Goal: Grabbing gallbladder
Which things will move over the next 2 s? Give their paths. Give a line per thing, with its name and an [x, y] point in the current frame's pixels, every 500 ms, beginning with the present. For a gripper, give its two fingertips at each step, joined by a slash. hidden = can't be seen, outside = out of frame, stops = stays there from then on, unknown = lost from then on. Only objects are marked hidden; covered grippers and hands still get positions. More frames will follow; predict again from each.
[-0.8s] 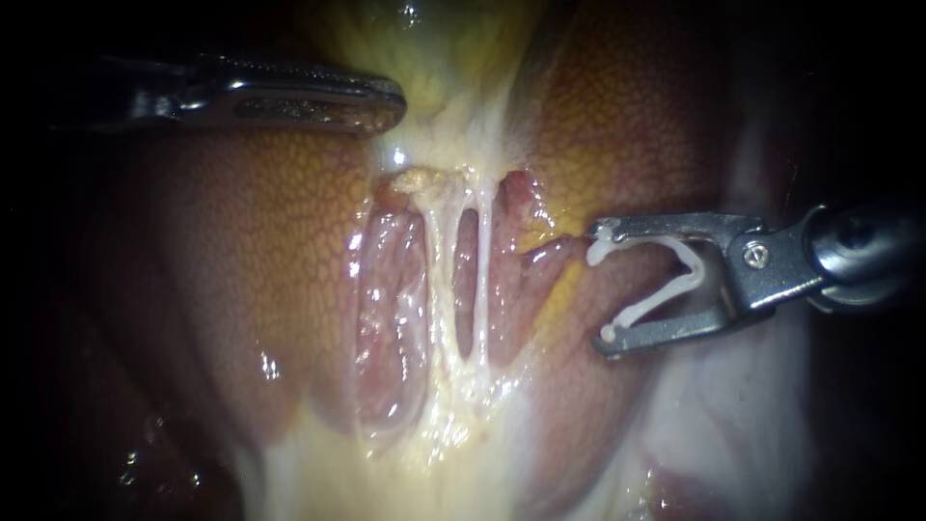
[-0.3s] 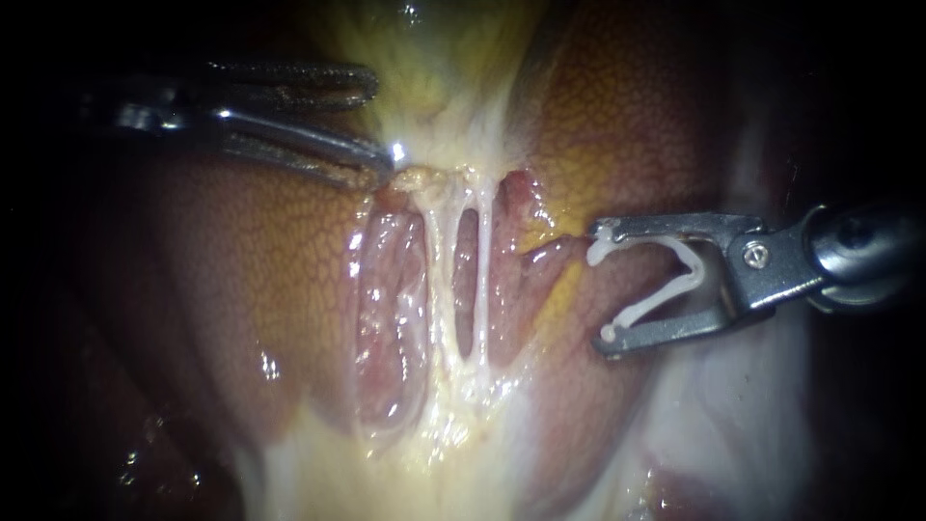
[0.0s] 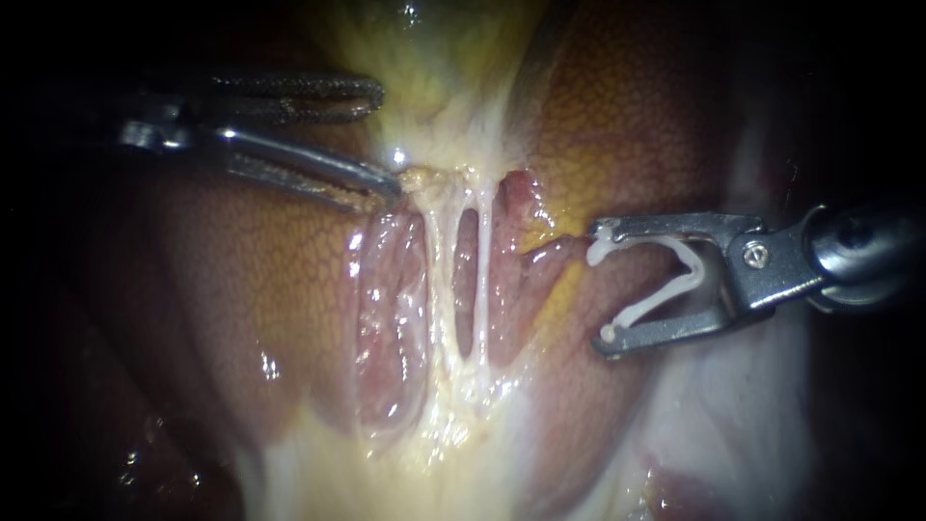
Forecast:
left gripper: [382, 94]/[399, 191] [435, 148]/[451, 249] [438, 162]/[445, 211] [429, 165]/[433, 187] [384, 138]/[389, 154]

